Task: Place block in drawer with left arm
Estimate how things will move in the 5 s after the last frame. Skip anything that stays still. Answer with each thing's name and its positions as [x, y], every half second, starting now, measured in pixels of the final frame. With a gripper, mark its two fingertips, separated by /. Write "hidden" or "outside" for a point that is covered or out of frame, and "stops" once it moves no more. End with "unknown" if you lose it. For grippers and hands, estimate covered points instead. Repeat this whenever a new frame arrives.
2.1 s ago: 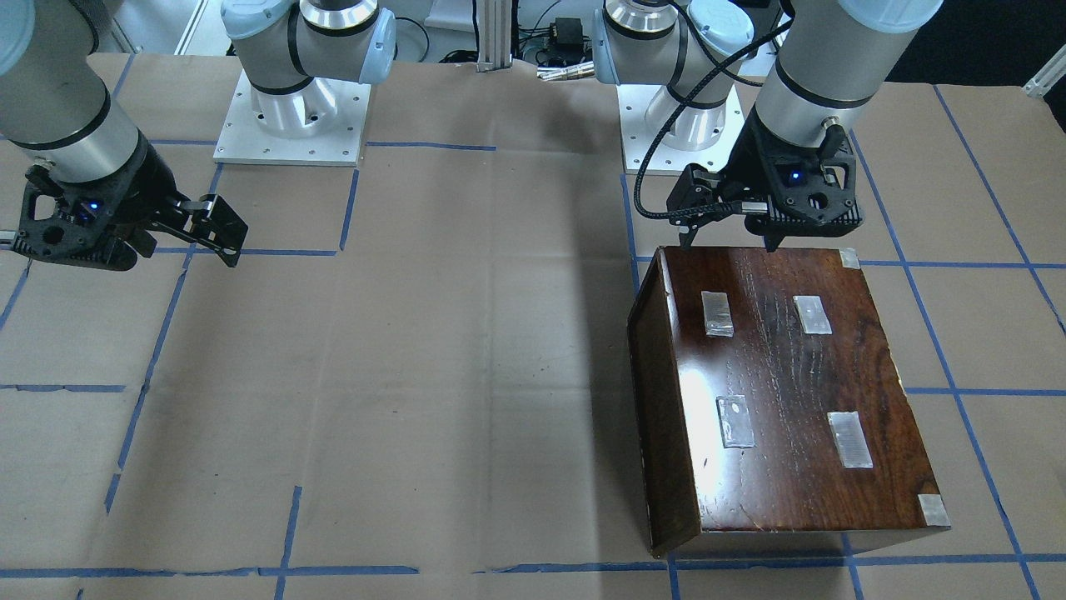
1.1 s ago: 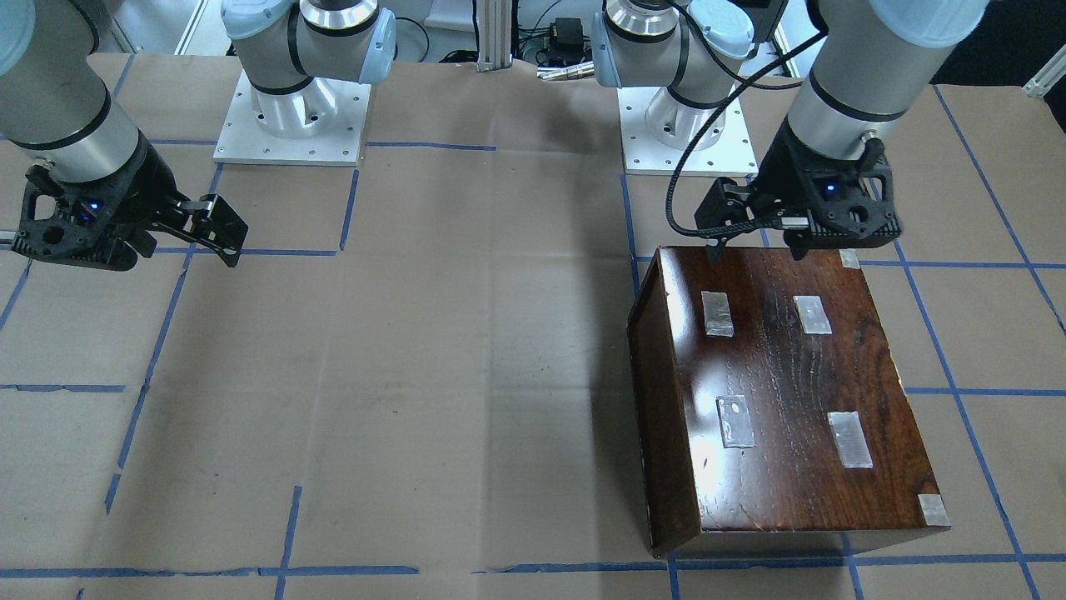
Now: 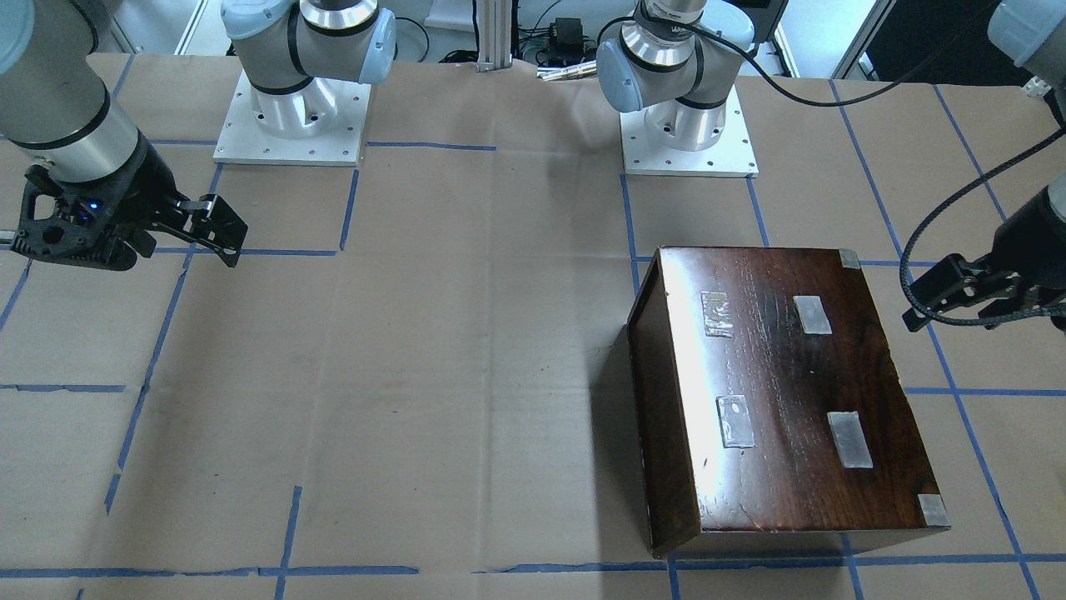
wooden drawer: hidden hidden hidden hidden hidden hidden hidden hidden [867, 397] [891, 397] [911, 397]
robot's left gripper: [983, 323]/[914, 324] [990, 324]/[932, 316] [980, 326]/[929, 317] [959, 342]/[911, 333] [942, 369]/[894, 359] [933, 380]/[887, 371] [926, 390]/[881, 382] [934, 396]/[888, 388] [961, 397]/[915, 389] [984, 394]/[938, 387] [1007, 391]/[959, 384]

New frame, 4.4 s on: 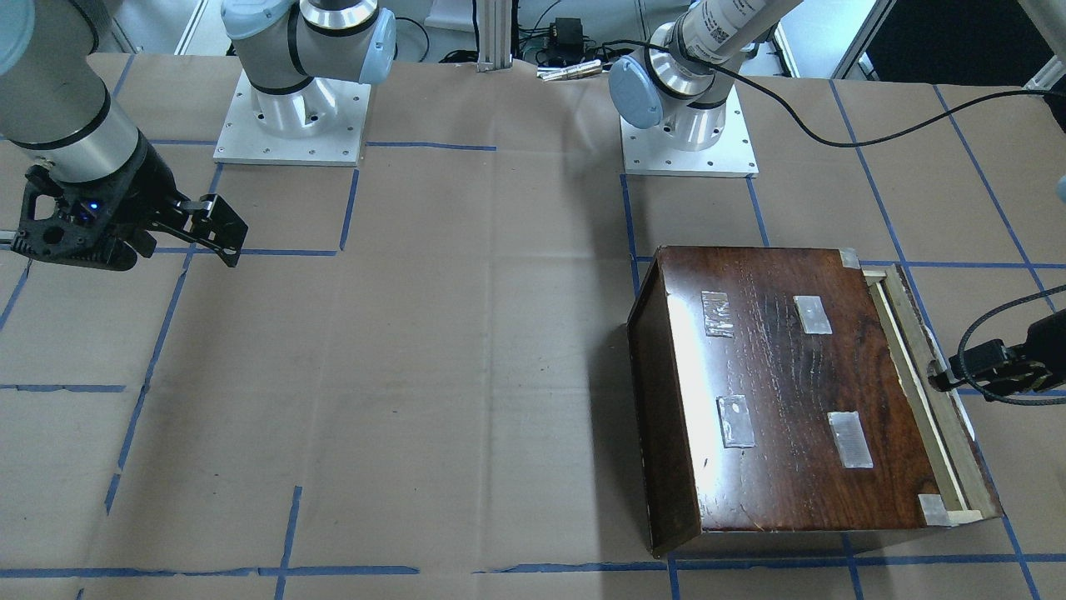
wooden drawer: [888, 397] [908, 397] [928, 397] [934, 397] stops
robot's left gripper: [981, 395]/[934, 387] [1003, 392]/[956, 385] [1025, 384]/[977, 378] [1047, 379]/[995, 373] outside/[1059, 378] outside outside outside outside outside outside

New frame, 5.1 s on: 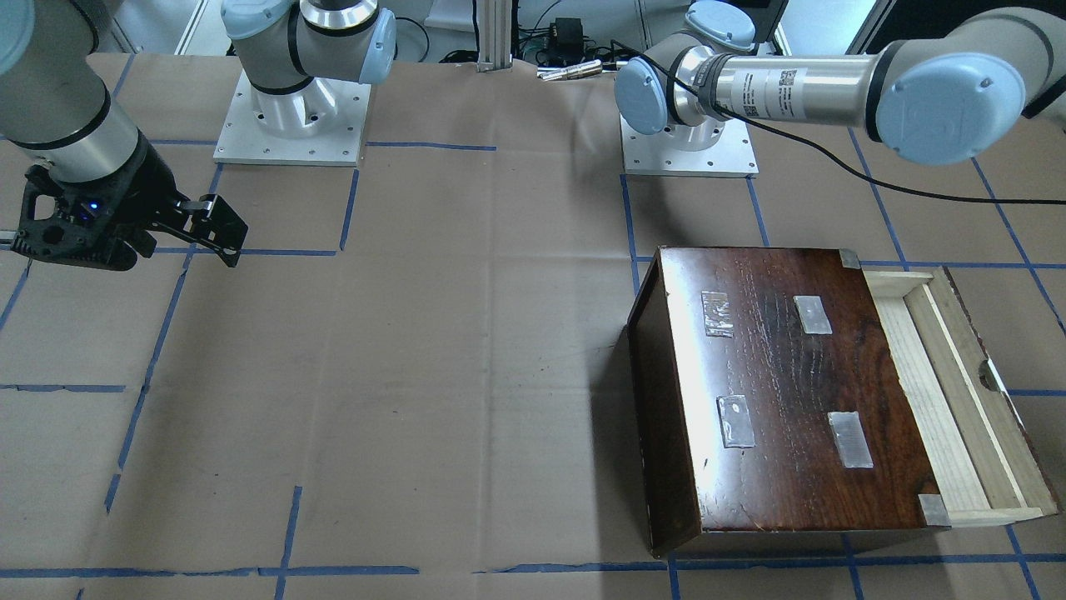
yellow block: hidden hidden hidden [979, 319] [938, 332] [913, 342] [911, 345] stops
robot's left gripper: outside outside outside/[1033, 320] [980, 316]/[942, 315] [935, 330]/[899, 329] [914, 339]/[879, 339] [926, 343]/[886, 343] [965, 331]/[901, 332] [973, 299]/[905, 305] [913, 259]/[842, 267] [843, 238]/[768, 247]

